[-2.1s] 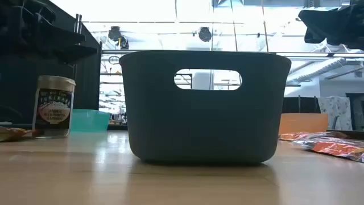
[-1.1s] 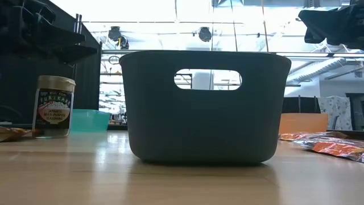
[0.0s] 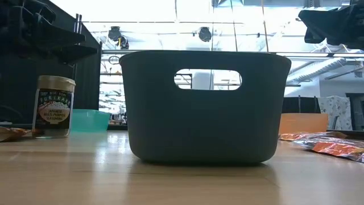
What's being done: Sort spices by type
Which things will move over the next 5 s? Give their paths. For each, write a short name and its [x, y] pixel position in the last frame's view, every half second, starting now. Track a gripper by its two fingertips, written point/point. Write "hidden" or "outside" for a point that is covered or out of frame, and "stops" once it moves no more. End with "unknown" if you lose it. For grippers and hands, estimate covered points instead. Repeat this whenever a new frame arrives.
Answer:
robot's left gripper: [96, 47]/[84, 34] [96, 47]/[84, 34] [96, 47]/[84, 34] [96, 47]/[84, 34] [96, 47]/[84, 34] [96, 47]/[84, 34] [92, 17]/outside [108, 3]/outside [133, 28]/[131, 5] [134, 28]/[132, 2] [135, 23]/outside
robot's right gripper: [300, 14]/[300, 14] [300, 14]/[300, 14] [300, 14]/[300, 14] [300, 14]/[300, 14] [300, 14]/[300, 14] [300, 14]/[300, 14] [291, 15]/[291, 15] [273, 14]/[273, 14] [266, 34]/[266, 34] [271, 40]/[271, 40] [264, 44]/[264, 44]

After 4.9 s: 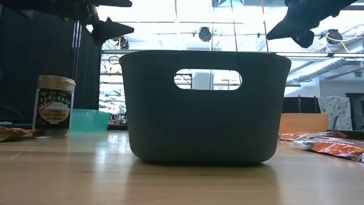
orange foil spice packet: [296, 137] [296, 137] [296, 137] [296, 137] [296, 137] [296, 137] [296, 137] [294, 136] [290, 124] [286, 101] [287, 103]
robot's left gripper: [135, 24]/outside [134, 26]/[136, 4] [132, 40]/[139, 19] [143, 18]/outside [138, 36]/[148, 26] [134, 35]/[144, 29] [132, 33]/[142, 27] [132, 34]/[142, 28] [132, 34]/[142, 28] [132, 34]/[142, 28] [132, 30]/[143, 22]
robot's right gripper: [266, 39]/[266, 39] [258, 58]/[258, 58] [266, 73]/[266, 73] [281, 95]/[281, 95] [295, 94]/[295, 94] [286, 97]/[297, 98] [284, 129]/[296, 126] [284, 142]/[292, 139] [287, 134]/[287, 134] [265, 81]/[265, 81] [283, 88]/[283, 88]

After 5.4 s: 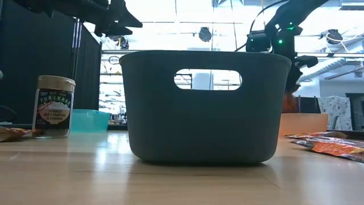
robot's left gripper: [132, 30]/[143, 23] [132, 30]/[142, 23] [134, 32]/[143, 24] [146, 22]/[145, 3] [158, 37]/[160, 19] [169, 35]/[172, 17] [169, 62]/[173, 54] [170, 78]/[174, 72] [170, 79]/[174, 73] [169, 81]/[172, 75] [172, 88]/[176, 85]
robot's right gripper: [284, 93]/[289, 91] [262, 84]/[270, 82] [226, 57]/[233, 59] [229, 35]/[234, 37] [245, 4]/[248, 8] [250, 12]/[252, 15] [252, 16]/[254, 19] stops

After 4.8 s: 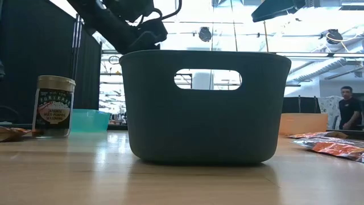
spice jar with white label: hidden hidden hidden hidden [172, 10] [182, 34] [182, 78] [182, 87] stops
robot's left gripper: [171, 83]/[175, 78] [170, 96]/[175, 94] [171, 96]/[174, 94] [165, 70]/[169, 66] outside [193, 28]/[194, 7] [192, 57]/[195, 44] [192, 64]/[195, 52] stops

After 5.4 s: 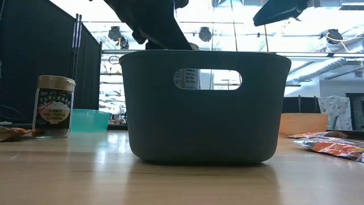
spice jar with white label: [182, 87] [183, 95] [185, 105] [185, 108] stops
robot's left gripper: [192, 64]/[194, 51] [192, 73]/[196, 61] [192, 69]/[195, 57] [189, 21]/[191, 4] [196, 60]/[199, 52] [194, 79]/[198, 74] [188, 89]/[192, 85] [190, 92]/[195, 88] [193, 97]/[197, 94] [192, 98]/[195, 96] [186, 53]/[190, 48]

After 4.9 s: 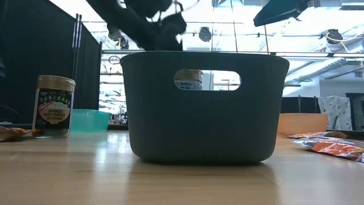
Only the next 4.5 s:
small dark spice jar: hidden [146, 64] [116, 74] [101, 87] [92, 99] [92, 105] [90, 108] [90, 109] [90, 110] [91, 114]
robot's left gripper: [192, 70]/[196, 66] [136, 47]/[145, 48] [112, 63]/[122, 65] [96, 75]/[107, 76] [86, 88]/[98, 89] [87, 93]/[98, 93] [86, 96]/[98, 96] [82, 98]/[94, 99] [85, 97]/[96, 97] [84, 104]/[96, 105]

